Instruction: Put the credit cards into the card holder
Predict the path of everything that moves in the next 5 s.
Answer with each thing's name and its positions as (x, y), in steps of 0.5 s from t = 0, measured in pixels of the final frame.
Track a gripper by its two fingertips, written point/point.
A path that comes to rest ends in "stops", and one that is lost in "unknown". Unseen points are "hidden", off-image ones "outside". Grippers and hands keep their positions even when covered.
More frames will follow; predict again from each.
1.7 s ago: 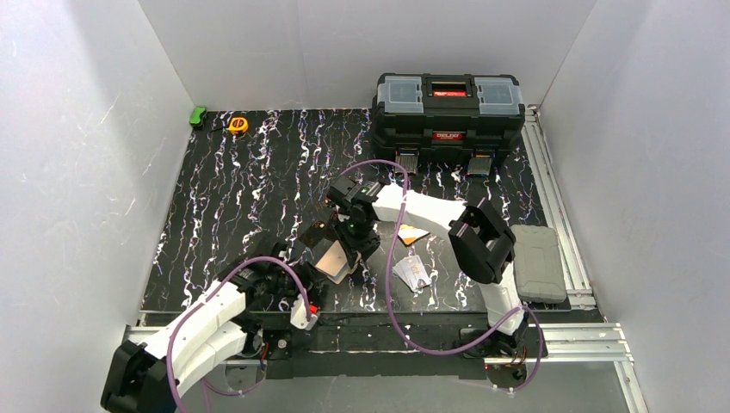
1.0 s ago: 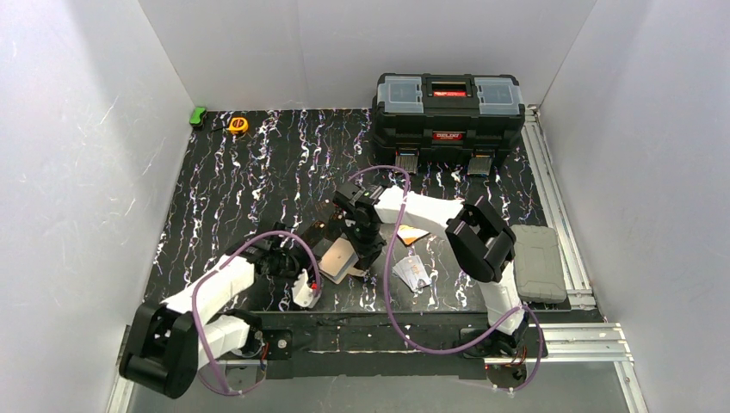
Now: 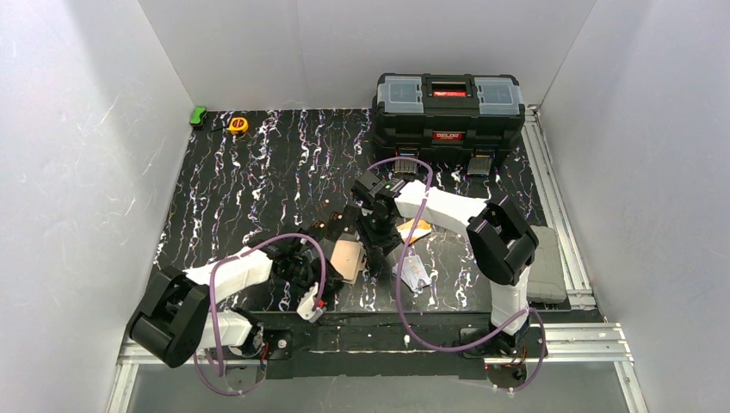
left gripper: (336, 270)/(339, 278) (329, 270)/(331, 278) (324, 269)/(327, 277) (321, 261)/(324, 270) (336, 256)/(337, 263) (344, 260)/(343, 265) (343, 266)/(341, 271) stops
right gripper: (374, 269)/(383, 266) (369, 266)/(378, 262) (366, 265)/(375, 261) (369, 263)/(377, 259) (372, 261)/(379, 259) (370, 260)/(375, 256) (362, 258)/(367, 255) (360, 258)/(364, 255) (356, 262)/(360, 259) stops

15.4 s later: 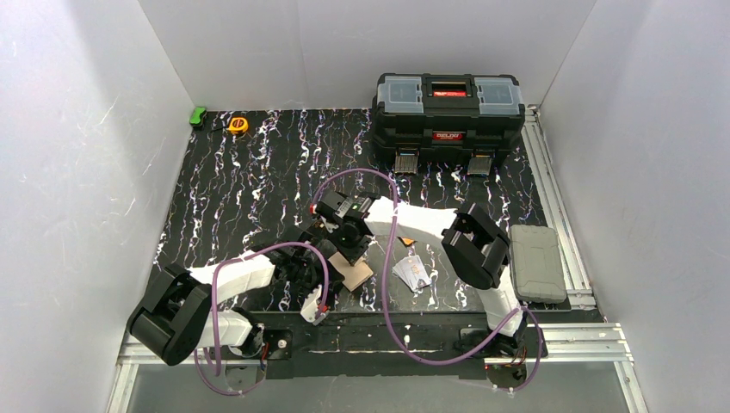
beige card holder: (350, 269) (350, 269) (349, 270) (350, 269) (350, 269) (350, 269) (343, 281) stops
left gripper: (343, 276)/(341, 283) (344, 276)/(342, 283) (328, 279)/(330, 288) (308, 275)/(311, 286) (296, 268)/(301, 278) (294, 266)/(299, 275) (295, 261)/(301, 270) (295, 249)/(301, 258) (299, 256)/(304, 265) (306, 263)/(311, 272) (314, 270)/(317, 279)
right gripper: (352, 265)/(358, 260) (352, 265)/(358, 260) (349, 265)/(355, 261) (346, 266)/(352, 263) (343, 271)/(348, 267) (339, 277)/(346, 272) (336, 280)/(344, 275) (340, 271)/(346, 266) (343, 274)/(349, 269) stops

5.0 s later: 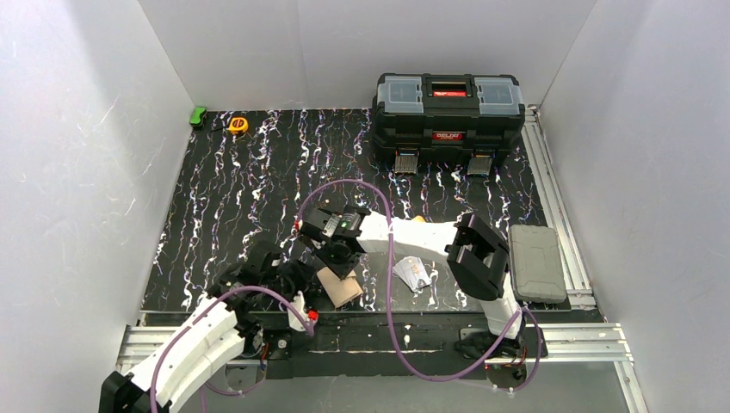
left gripper: (314, 270)/(317, 280) (328, 268)/(328, 277) (335, 268)/(333, 277) stops

